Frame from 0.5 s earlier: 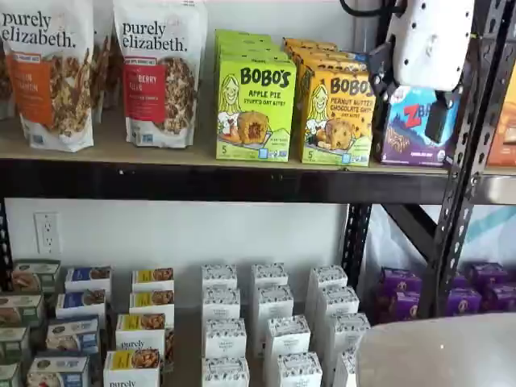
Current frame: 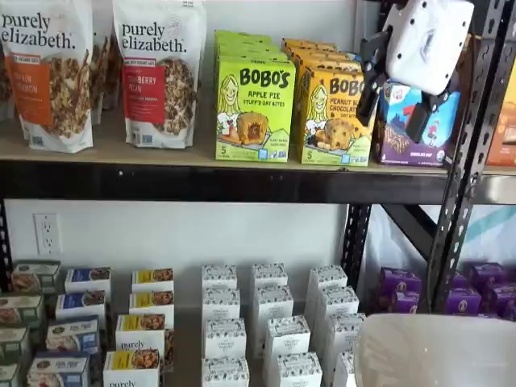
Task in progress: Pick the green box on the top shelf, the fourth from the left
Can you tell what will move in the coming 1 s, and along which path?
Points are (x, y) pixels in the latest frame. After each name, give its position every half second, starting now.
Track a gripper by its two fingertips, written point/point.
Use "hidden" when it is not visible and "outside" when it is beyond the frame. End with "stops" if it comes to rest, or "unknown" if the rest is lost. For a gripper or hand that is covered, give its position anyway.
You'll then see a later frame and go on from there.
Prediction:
white gripper with black fingers: (363, 123)/(414, 140) (353, 116)/(405, 131) (329, 98)/(381, 110)

